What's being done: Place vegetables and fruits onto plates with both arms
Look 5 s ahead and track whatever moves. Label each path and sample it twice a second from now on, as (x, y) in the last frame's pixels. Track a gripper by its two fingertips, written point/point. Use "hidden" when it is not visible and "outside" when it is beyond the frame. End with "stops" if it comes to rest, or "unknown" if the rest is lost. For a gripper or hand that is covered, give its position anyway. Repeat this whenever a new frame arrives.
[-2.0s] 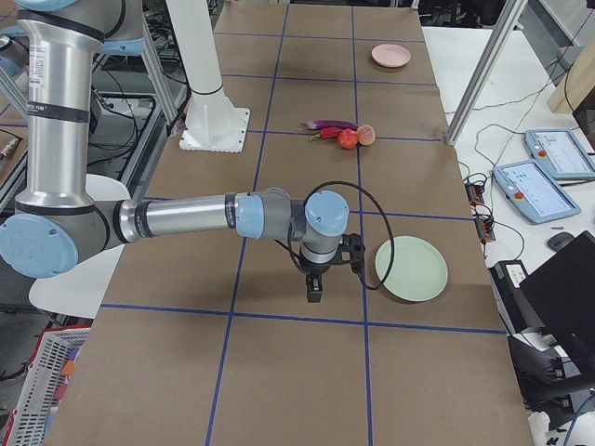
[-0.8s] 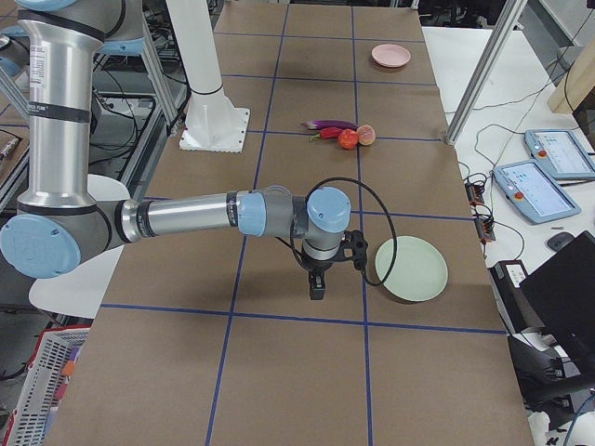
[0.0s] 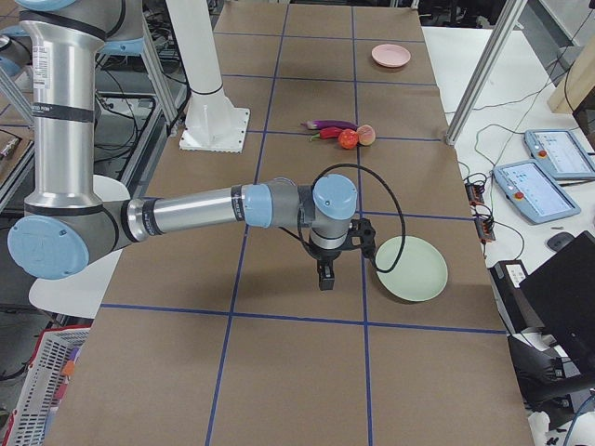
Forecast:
purple eggplant: (331, 125) (331, 125) (331, 125) (331, 125) (331, 125) (331, 125) (331, 125) (332, 125) (333, 125) (337, 118) (344, 108)
robot's left gripper: outside outside/(352, 1) (357, 11)/(352, 19) (342, 41)/(340, 49) (324, 77)/(323, 87) (321, 100)/(320, 111) (319, 112)/(318, 123) (321, 119)/(320, 130) (320, 123)/(320, 129) (320, 123)/(320, 127) (329, 109)/(329, 113)
robot's right gripper: (320, 253)/(323, 285) (325, 251)/(330, 282) (326, 250)/(332, 282) (326, 251)/(332, 282) (326, 251)/(331, 283) (326, 250)/(332, 282) (326, 250)/(332, 282) (327, 250)/(333, 281) (328, 249)/(334, 281) (330, 249)/(336, 280) (343, 235)/(348, 267)

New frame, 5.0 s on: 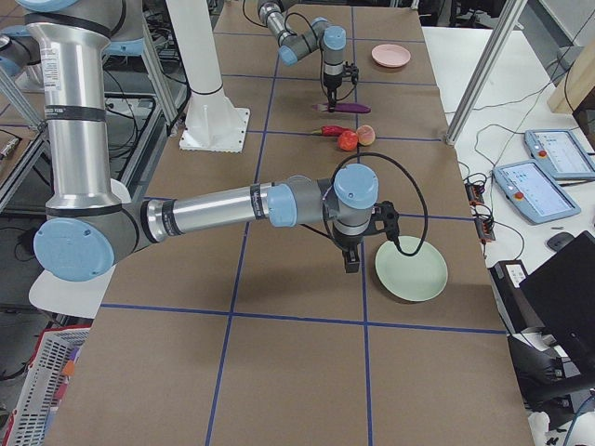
purple eggplant: (344, 108) (361, 88) (378, 64) (392, 46) (395, 43) (397, 42) (396, 45) stops
robot's left gripper: (330, 107)/(330, 112) (346, 86)/(347, 91) (365, 62)/(365, 67) (382, 40)/(382, 45) (386, 37)/(387, 43) (386, 40)/(386, 45) (385, 42)/(385, 48) (386, 36)/(385, 51) stops
robot's right gripper: (345, 234)/(350, 265) (369, 199)/(375, 227) (376, 161)/(380, 185) (368, 133)/(371, 153) (364, 117)/(366, 135) (363, 117)/(366, 134) (360, 117)/(363, 134) (354, 119)/(360, 134) (351, 123)/(360, 136) (347, 127)/(357, 140) (344, 132)/(353, 144)

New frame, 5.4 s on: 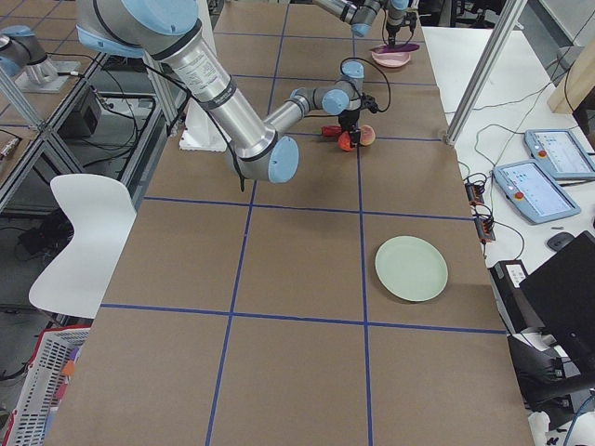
red chili pepper: (335, 131) (335, 132) (336, 132) (336, 132) (336, 132) (336, 132) (337, 132) (338, 133) (346, 127) (368, 105) (382, 78)
red pomegranate: (348, 141) (350, 134) (360, 128) (375, 132) (392, 154) (404, 174) (403, 190) (402, 207) (402, 224) (402, 242) (397, 249)
robot's left gripper: (388, 34)/(388, 49) (390, 35)/(390, 50) (385, 39)/(384, 52) (362, 61)/(363, 73) (340, 87)/(342, 99) (334, 113)/(336, 126) (327, 124)/(328, 136) (323, 129)/(324, 139) (329, 129)/(330, 134) (351, 108)/(352, 113) (365, 80)/(367, 84)
robot's right gripper: (344, 135)/(353, 147) (345, 131)/(353, 142) (354, 119)/(361, 131) (374, 123)/(382, 136) (393, 149)/(404, 162) (404, 175)/(418, 189) (402, 193)/(415, 209) (398, 202)/(412, 218) (397, 214)/(411, 231) (398, 233)/(411, 250) (389, 245)/(402, 261)

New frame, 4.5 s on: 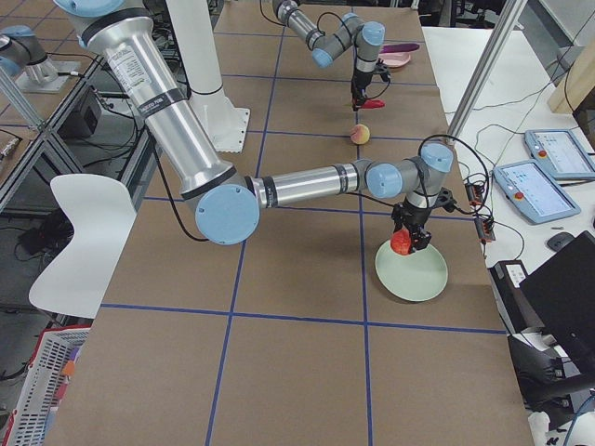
red chili pepper: (369, 104) (382, 77) (395, 47) (403, 27) (402, 26) (397, 39) (394, 50) (393, 53) stops
red pomegranate: (402, 242) (396, 250) (393, 253) (390, 256) stops
robot's left gripper: (351, 107)/(353, 111) (366, 78)/(368, 83) (382, 46)/(383, 51) (390, 21)/(390, 26) (388, 24)/(388, 29) (385, 39)/(384, 44) (383, 46)/(382, 51) (385, 42)/(383, 54) (391, 33)/(389, 48) (394, 22)/(392, 36) (394, 19)/(392, 33)
robot's right gripper: (397, 234)/(411, 251) (389, 245)/(402, 262) (385, 246)/(398, 262) (391, 238)/(406, 258) (400, 214)/(413, 236) (401, 179)/(411, 202) (391, 150)/(396, 172) (376, 132)/(378, 153) (364, 121)/(365, 139) (358, 114)/(359, 129) (358, 117)/(359, 131)

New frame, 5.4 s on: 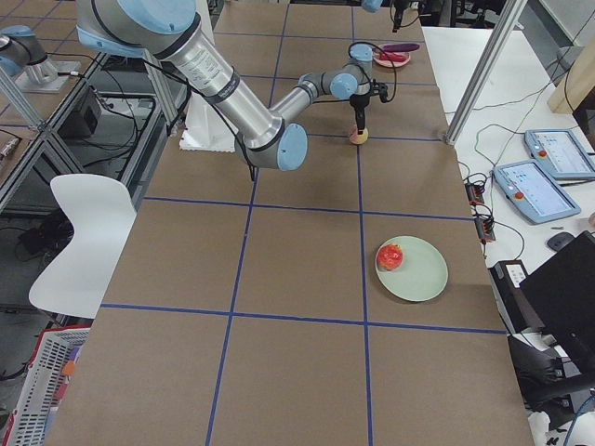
pink-yellow peach: (358, 135) (358, 135) (358, 135) (361, 131) (376, 130) (398, 154) (420, 177) (434, 213) (435, 251) (425, 268) (424, 268)
robot's left gripper: (395, 18)/(393, 32) (394, 18)/(392, 32) (395, 12)/(393, 26) (383, 1)/(381, 16) outside/(354, 11) outside/(348, 8) outside/(347, 6) outside/(347, 3) stops
robot's right gripper: (358, 120)/(360, 134) (358, 124)/(361, 138) (354, 128)/(357, 141) (356, 125)/(359, 137) (369, 115)/(371, 128) (390, 125)/(393, 140) (415, 161)/(423, 177) (433, 201)/(444, 219) (429, 245)/(439, 264) (416, 258)/(425, 278) (414, 249)/(423, 274)

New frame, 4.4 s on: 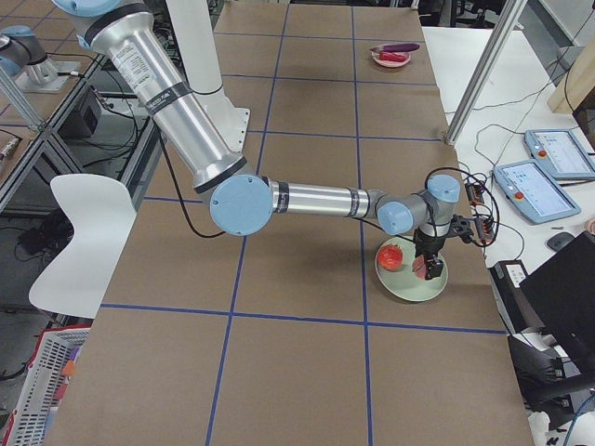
robot's left gripper: outside/(347, 3) outside/(348, 0) outside outside outside outside outside stops
robot's right gripper: (419, 258)/(428, 277) (414, 251)/(423, 275) (412, 241)/(420, 268) (384, 223)/(390, 251) (354, 230)/(359, 261) (334, 251)/(337, 283) (318, 270)/(318, 302) (315, 272)/(314, 305) (314, 271)/(313, 304) (314, 276)/(313, 308) (314, 281)/(312, 314)

